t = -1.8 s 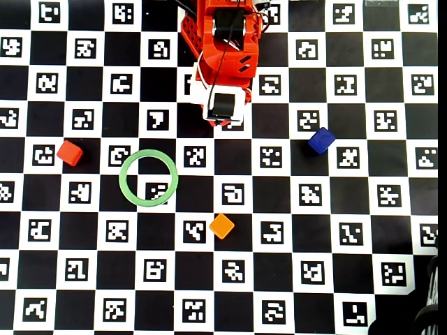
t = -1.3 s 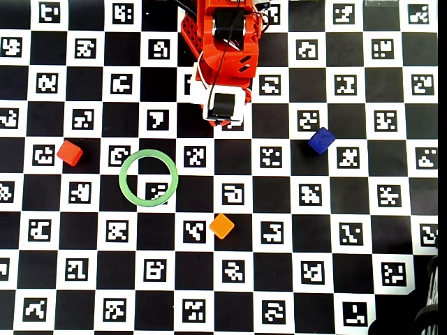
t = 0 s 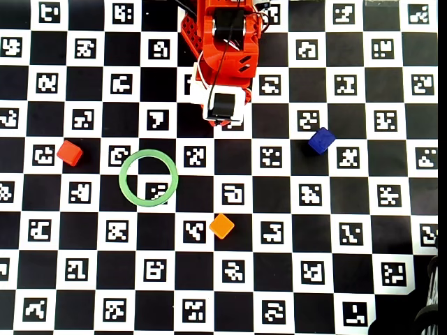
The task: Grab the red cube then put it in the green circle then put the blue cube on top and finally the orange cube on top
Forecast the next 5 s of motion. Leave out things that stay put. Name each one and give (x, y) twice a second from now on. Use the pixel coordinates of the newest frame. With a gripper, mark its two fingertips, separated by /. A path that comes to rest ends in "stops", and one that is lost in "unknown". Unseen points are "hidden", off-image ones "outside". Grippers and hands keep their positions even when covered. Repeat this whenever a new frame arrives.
red robot gripper: (219, 122)/(224, 123) (218, 122)/(223, 123) (217, 122)/(222, 123) (228, 116)/(233, 119) (217, 115)/(221, 121) (172, 119)/(172, 146) (100, 121)/(94, 167) (85, 129)/(77, 178) (72, 135)/(62, 185) (72, 137)/(62, 186) (73, 141)/(61, 189)

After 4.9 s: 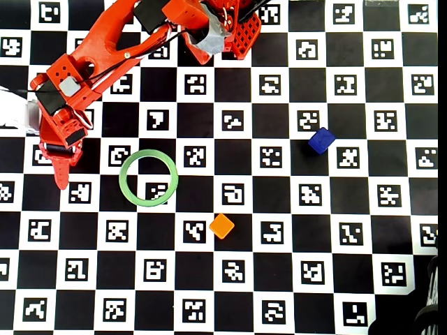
red cube: (70, 153) (70, 153) (70, 153) (70, 153) (71, 152) (72, 151) (72, 146) (73, 140) (89, 150) hidden hidden
red robot gripper: (73, 140)/(63, 188) (73, 141)/(61, 188) (74, 140)/(53, 187) (76, 142)/(51, 186) (76, 142)/(57, 176) (77, 142)/(64, 164) (77, 138)/(67, 155) (78, 132)/(67, 149) (92, 141)/(85, 160) (111, 148)/(105, 167) (132, 153)/(129, 172)

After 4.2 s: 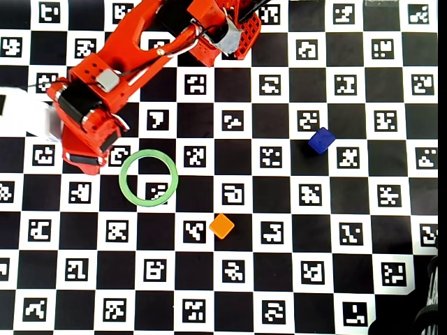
red robot gripper: (98, 145)/(92, 164) (119, 150)/(115, 169) (141, 155)/(138, 174) (149, 160)/(147, 179) (149, 162)/(147, 182) (149, 164)/(147, 184) (149, 165)/(149, 185) (149, 166)/(149, 186) (149, 166)/(149, 195) (149, 165)/(147, 210) (150, 162)/(148, 217)

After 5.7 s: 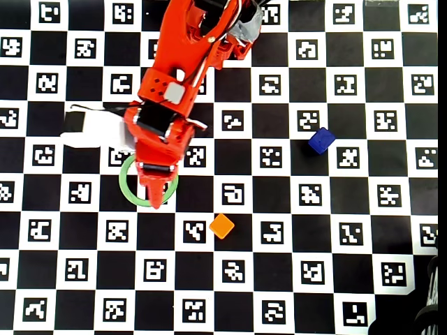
red robot gripper: (159, 154)/(156, 207) (241, 142)/(240, 197) (308, 117)/(309, 172) (331, 115)/(337, 173) (339, 115)/(346, 167) (337, 118)/(342, 168) (328, 125)/(328, 174) (324, 126)/(328, 175) (321, 127)/(328, 176) (318, 128)/(331, 172) (316, 128)/(340, 167)

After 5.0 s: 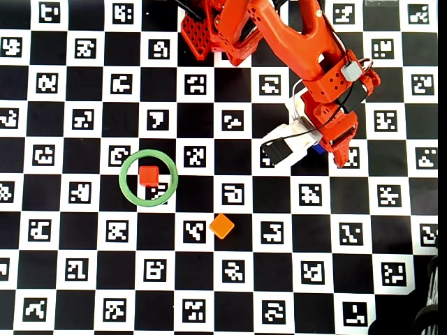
red robot gripper: (316, 128)/(340, 167) (316, 128)/(346, 166) (316, 129)/(351, 166) (315, 130)/(349, 164) (315, 131)/(339, 156) (317, 132)/(329, 148) (321, 133)/(330, 149) (242, 167)/(245, 186) (189, 162)/(189, 181) (151, 150)/(150, 170) (151, 155)/(150, 175)

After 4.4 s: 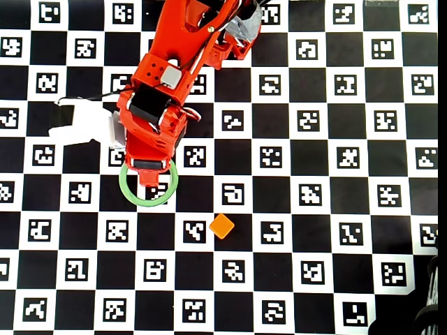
red robot gripper: (152, 149)/(150, 169) (151, 154)/(150, 174) (151, 159)/(150, 179) (150, 163)/(150, 184) (149, 165)/(150, 185) (149, 164)/(151, 185) (149, 164)/(151, 194) (149, 162)/(151, 198) (148, 158)/(150, 198) (166, 156)/(168, 200) (206, 181)/(204, 230)

